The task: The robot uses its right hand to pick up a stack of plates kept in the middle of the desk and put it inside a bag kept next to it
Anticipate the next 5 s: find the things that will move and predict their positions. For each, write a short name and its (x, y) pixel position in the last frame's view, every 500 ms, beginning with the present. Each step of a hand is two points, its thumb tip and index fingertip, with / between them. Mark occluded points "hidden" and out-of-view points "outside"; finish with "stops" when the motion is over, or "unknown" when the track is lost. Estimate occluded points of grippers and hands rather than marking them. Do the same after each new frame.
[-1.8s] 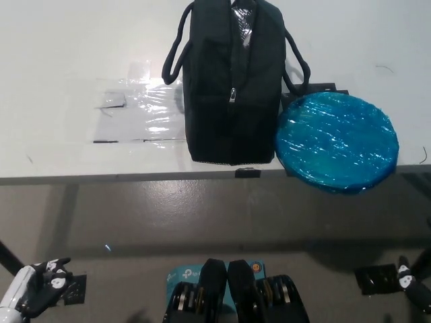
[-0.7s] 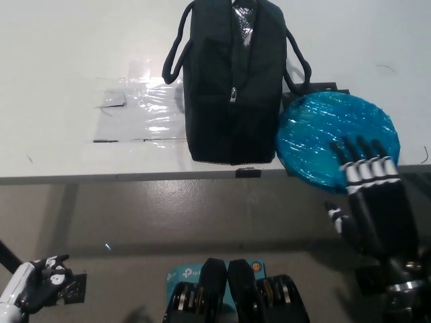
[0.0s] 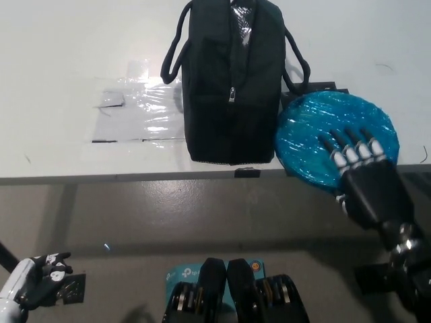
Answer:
blue plastic-wrapped stack of plates: (337, 143) (338, 139) (338, 138) (342, 130) (341, 125) (349, 116) (380, 101) (410, 78) (418, 57) hidden (252, 10)
left robot hand: (72, 270)/(71, 254) (73, 268)/(71, 252) (73, 267)/(71, 251) (73, 268)/(72, 253) (74, 269)/(73, 254) (75, 271)/(74, 256) (76, 275)/(76, 259) (77, 279)/(76, 264) (75, 282)/(75, 268) (73, 285)/(73, 271) (73, 289)/(74, 274)
right robot hand: (333, 186)/(320, 137) (322, 192)/(312, 142) (325, 197)/(317, 150) (342, 176)/(332, 140) (347, 162)/(338, 134) (357, 146)/(357, 119) (394, 124)/(401, 97) (422, 112)/(430, 84) outside outside outside

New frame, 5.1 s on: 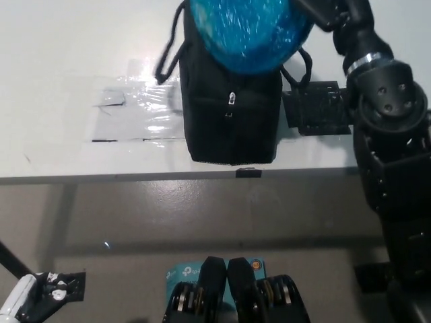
blue plastic-wrapped stack of plates: (252, 10) (271, 28) (250, 25) (236, 26) (237, 36) (232, 40) (237, 37) (238, 37) (243, 38) (238, 39) (239, 40)
left robot hand: (73, 289)/(74, 275) (73, 289)/(74, 275) (73, 291)/(74, 277) (74, 294)/(75, 279) (74, 298)/(75, 283) (74, 300)/(75, 285) (74, 301)/(77, 283) (73, 308)/(77, 282) (74, 309)/(78, 281) (75, 308)/(77, 286) (75, 308)/(77, 285)
right robot hand: outside (293, 0)/(317, 0) (258, 0)/(285, 0) (233, 2)/(259, 1) (235, 13)/(255, 4) (227, 20)/(246, 5) outside outside (323, 71)/(364, 1) (364, 248)/(366, 219) (373, 303)/(369, 298)

